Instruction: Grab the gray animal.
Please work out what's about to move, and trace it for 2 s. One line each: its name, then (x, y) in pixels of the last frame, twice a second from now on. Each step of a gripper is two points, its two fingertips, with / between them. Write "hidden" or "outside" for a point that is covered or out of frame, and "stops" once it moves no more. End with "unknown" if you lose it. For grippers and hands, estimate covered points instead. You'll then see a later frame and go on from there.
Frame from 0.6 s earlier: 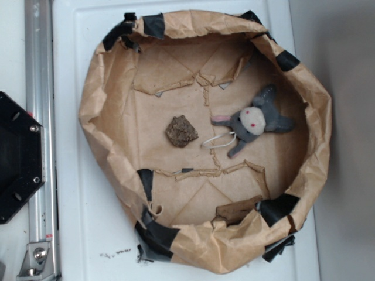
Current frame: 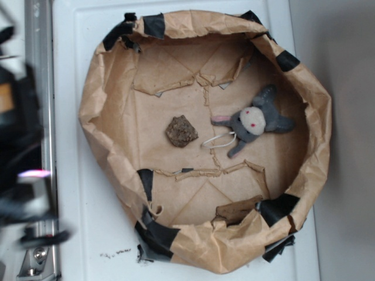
gray plush animal: (255, 121) (255, 121) (255, 121) (255, 121) (223, 108)
robot's right gripper: (21, 100)/(32, 187) (183, 95)/(209, 152) (235, 102)/(257, 148) (242, 110)/(258, 145) (213, 97)/(225, 146)

